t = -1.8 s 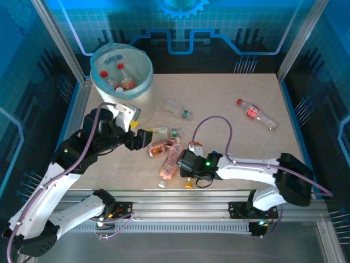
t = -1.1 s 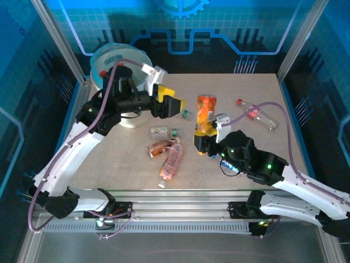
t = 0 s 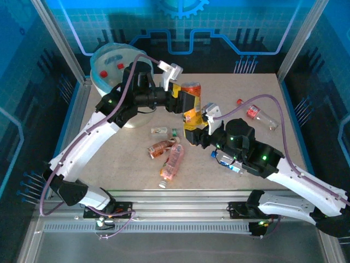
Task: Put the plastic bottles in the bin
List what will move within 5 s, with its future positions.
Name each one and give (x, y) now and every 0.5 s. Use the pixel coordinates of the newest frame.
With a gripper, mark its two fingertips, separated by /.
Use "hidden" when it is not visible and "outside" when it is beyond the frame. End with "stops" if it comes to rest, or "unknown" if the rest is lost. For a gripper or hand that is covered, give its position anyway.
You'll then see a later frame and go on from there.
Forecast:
orange-label bottle: (191, 110) (181, 95) (152, 65) (116, 36) (120, 45) (128, 69) (132, 85) stops
robot's left gripper: (188, 92)/(198, 99) (187, 89)/(195, 93) (132, 46)/(142, 45) (100, 24)/(110, 20) (106, 32)/(117, 29) (114, 51)/(126, 47) (113, 47)/(126, 44) (137, 46)/(152, 49) (152, 115)/(165, 122) (137, 138)/(150, 144) (134, 141)/(147, 147)
robot's right gripper: (186, 125)/(197, 117) (180, 122)/(199, 108) (157, 85)/(180, 72) (126, 57)/(148, 46) (132, 60)/(152, 53) (132, 64)/(152, 57) (133, 61)/(153, 55) (158, 78)/(179, 70) (178, 149)/(196, 148) (162, 167)/(181, 166) (164, 168)/(179, 168)

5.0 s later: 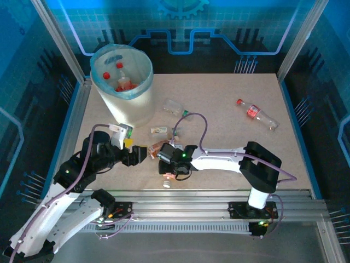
pink-label bottle: (172, 164) (177, 159) (181, 139) (177, 137) (174, 139) (168, 123) (136, 57) (129, 55) (133, 76) (137, 81) (140, 83)
robot's left gripper: (134, 141)/(147, 147) (133, 133)/(147, 138) (153, 118)/(165, 122) (166, 119)/(176, 123) (169, 122)/(176, 125) (163, 109)/(171, 112) (116, 34)/(130, 36) (117, 43)/(129, 43) (114, 53)/(130, 51) (115, 49)/(131, 47) (135, 45)/(154, 51)
robot's right gripper: (164, 168)/(179, 168) (171, 166)/(184, 166) (175, 148)/(187, 143) (174, 151)/(184, 141) (172, 155)/(180, 144) (173, 149)/(188, 132) (149, 75)/(174, 62) (133, 69)/(155, 57) (130, 72)/(152, 59) (133, 75)/(154, 63) (181, 101)/(200, 88)

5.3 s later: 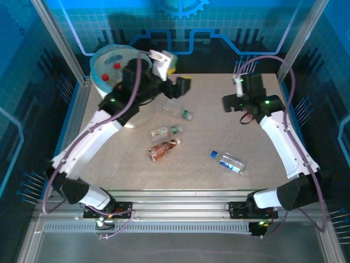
clear cola bottle with red label: (259, 116) (259, 116) (258, 116) (257, 118) (231, 105) (206, 108) (187, 115) (184, 115) (176, 107) (164, 88) (141, 66)
robot's left gripper: (175, 69)/(190, 78) (213, 90)/(227, 96) (217, 101)/(229, 105) (217, 100)/(230, 104) (210, 88)/(224, 91) (172, 75)/(187, 78) (174, 86)/(182, 87) (172, 88)/(175, 88) (161, 82)/(165, 82) (145, 59)/(150, 60) (120, 32)/(126, 32)
robot's right gripper: (228, 102)/(250, 97) (251, 109)/(272, 110) (249, 117)/(267, 116) (249, 122)/(260, 122) (231, 108)/(241, 108) (191, 114)/(200, 109) (183, 123)/(191, 117) (179, 126)/(189, 118) (169, 120)/(183, 107) (167, 101)/(185, 88) (163, 77)/(185, 70)

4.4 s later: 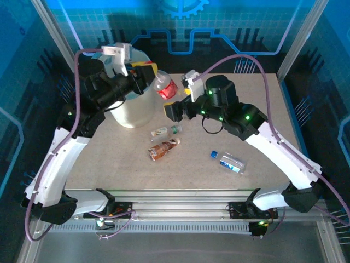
clear cola bottle with red label: (169, 93) (146, 70) (122, 48) (125, 58) (128, 69) (129, 76) (129, 80) (130, 85) stops
robot's left gripper: (149, 64)/(154, 65) (124, 35)/(130, 35) (97, 24)/(103, 23) (100, 33)/(106, 32) (111, 48)/(117, 47) (121, 67)/(126, 67) (126, 71)/(133, 70) (128, 77)/(130, 77) (125, 75)/(141, 76) (97, 53)/(121, 54) (153, 106)/(167, 121)
robot's right gripper: (166, 105)/(184, 92) (166, 82)/(187, 73) (146, 75)/(167, 70) (145, 80)/(166, 75) (146, 81)/(168, 76) (148, 86)/(170, 81) (148, 87)/(170, 81) (148, 87)/(170, 82) (149, 89)/(170, 83) (162, 99)/(183, 90) (204, 152)/(218, 135)

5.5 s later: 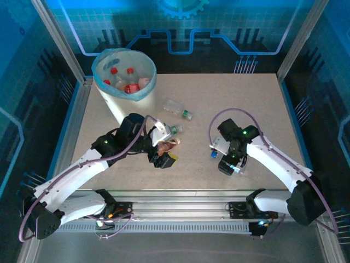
clear bottle with blue cap: (230, 162) (230, 162) (226, 159) (214, 148) (202, 139) (199, 139) (192, 134) (179, 111) (135, 59) (127, 62) (129, 69)
robot's left gripper: (171, 139)/(177, 158) (174, 140)/(178, 160) (173, 139)/(178, 159) (174, 123)/(183, 141) (182, 115)/(188, 127) (188, 119)/(191, 130) (186, 119)/(188, 125) (170, 97)/(174, 102) (119, 46)/(126, 47) (114, 49)/(120, 48) (128, 67)/(133, 66)
robot's right gripper: (226, 169)/(235, 151) (226, 171)/(235, 156) (221, 163)/(226, 156) (210, 151)/(216, 143) (197, 145)/(202, 134) (191, 145)/(195, 133) (185, 142)/(188, 129) (171, 120)/(183, 97) (171, 96)/(189, 76) (159, 99)/(176, 82) (155, 109)/(172, 95)

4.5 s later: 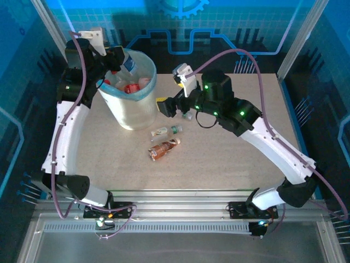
clear bottle with blue cap: (127, 62) (129, 69) (132, 76) (133, 81) (134, 81) (134, 82) (133, 82) (133, 82) (133, 82) (133, 82) (132, 85)
robot's left gripper: (114, 49)/(120, 49) (128, 67)/(133, 66) (123, 70)/(140, 66) (116, 73)/(134, 75) (142, 126)/(154, 139) (137, 130)/(152, 141) (135, 129)/(150, 139) (139, 135)/(154, 138) (149, 146)/(164, 150) (154, 153)/(168, 158) (160, 151)/(170, 154)
robot's right gripper: (158, 99)/(176, 83) (155, 109)/(172, 95) (155, 109)/(173, 96) (164, 117)/(180, 102) (174, 155)/(176, 137) (172, 155)/(172, 139) (172, 156)/(171, 139) (175, 141)/(183, 126) (183, 135)/(195, 124) (187, 138)/(200, 128) (198, 136)/(213, 126)

